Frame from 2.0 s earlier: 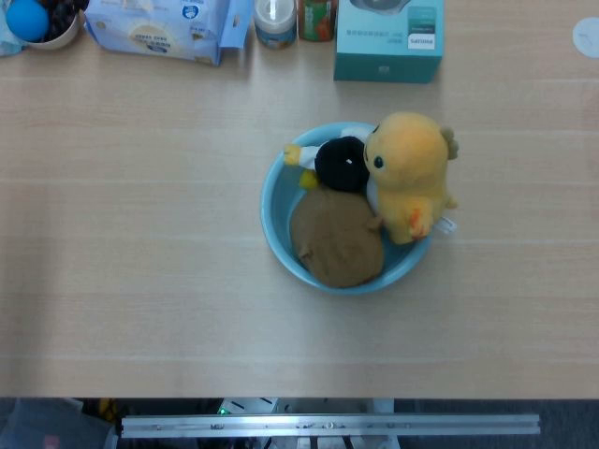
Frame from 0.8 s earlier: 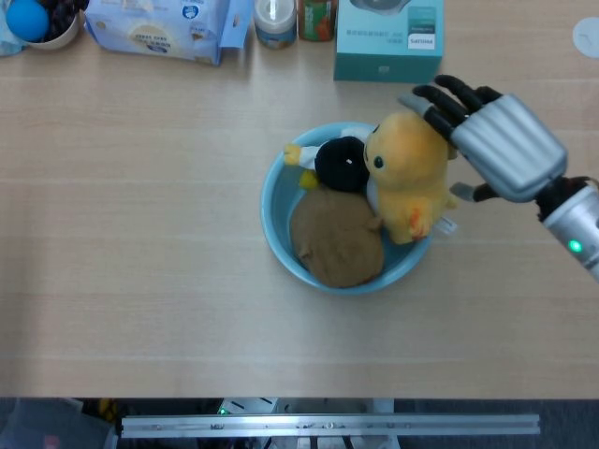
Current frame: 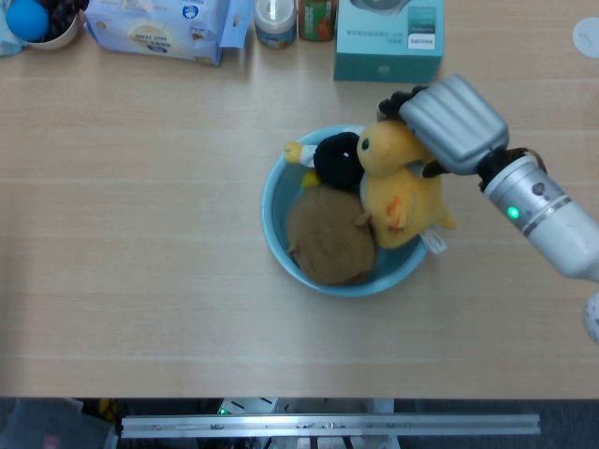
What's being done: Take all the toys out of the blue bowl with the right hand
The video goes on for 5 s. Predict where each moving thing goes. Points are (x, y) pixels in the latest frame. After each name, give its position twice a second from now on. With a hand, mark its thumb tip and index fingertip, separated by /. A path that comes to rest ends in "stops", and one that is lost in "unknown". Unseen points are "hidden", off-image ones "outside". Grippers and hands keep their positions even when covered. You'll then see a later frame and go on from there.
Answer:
yellow dinosaur plush: (403, 182) (475, 94) (505, 81) (463, 103) (403, 104) (391, 105) stops
black and white plush doll: (340, 158) (347, 160) (347, 160) (347, 160) (347, 160) (347, 160) (347, 160) (346, 148) (338, 80) (331, 58) (267, 94)
five-fingered robot hand: (408, 166)/(379, 118) (496, 86)/(479, 20) (522, 69)/(511, 14) (471, 89)/(451, 42) (430, 99)/(391, 24) (408, 161)/(351, 96) (371, 183)/(314, 129) (355, 173)/(321, 137) (351, 114)/(325, 56) (343, 91)/(314, 36) (319, 121)/(268, 44)

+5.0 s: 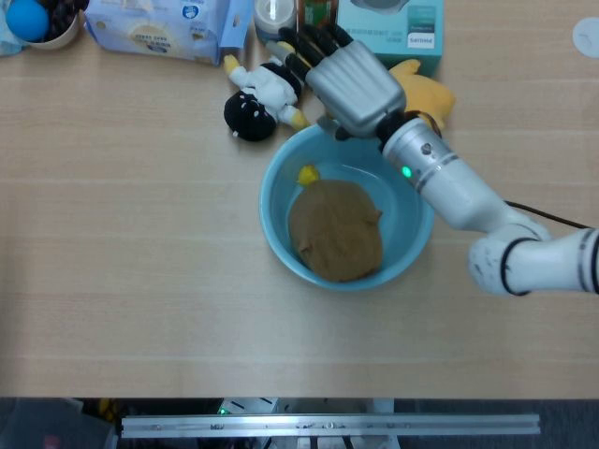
brown capybara plush: (335, 230) (335, 230) (335, 230) (335, 229) (325, 211) (281, 155) (226, 128) (202, 121) (179, 156) (122, 189) (119, 203)
five-fingered robot hand: (319, 121)/(268, 44) (375, 210)/(297, 133) (395, 263)/(305, 206) (378, 268)/(288, 222) (355, 240)/(291, 191) (322, 194)/(261, 133) (256, 168)/(201, 103) (229, 160)/(165, 84) (220, 150)/(153, 78) (253, 163)/(188, 104) (326, 189)/(283, 155)

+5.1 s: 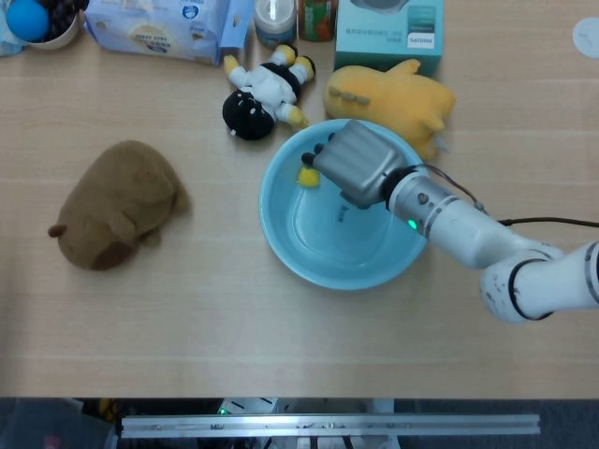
small yellow rubber duck: (308, 176) (308, 176) (308, 176) (307, 176) hidden (305, 195) (305, 195) hidden hidden hidden hidden
five-fingered robot hand: (342, 195)/(304, 166) (341, 194)/(312, 167) (319, 191)/(296, 166) (317, 191)/(297, 173) (315, 208)/(297, 194) (319, 206)/(299, 188) (311, 203)/(290, 181) (307, 203)/(288, 183) (306, 206)/(290, 193) stops

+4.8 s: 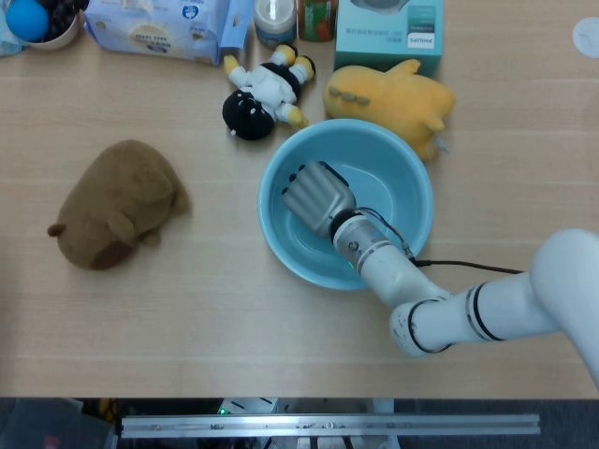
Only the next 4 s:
five-fingered robot hand: (305, 208)/(290, 196) (304, 208)/(291, 197) (302, 206)/(289, 196) (303, 194)/(288, 182) (324, 145)/(308, 129) (324, 103)/(309, 83) (317, 99)/(289, 46) (444, 107)/(422, 45) outside

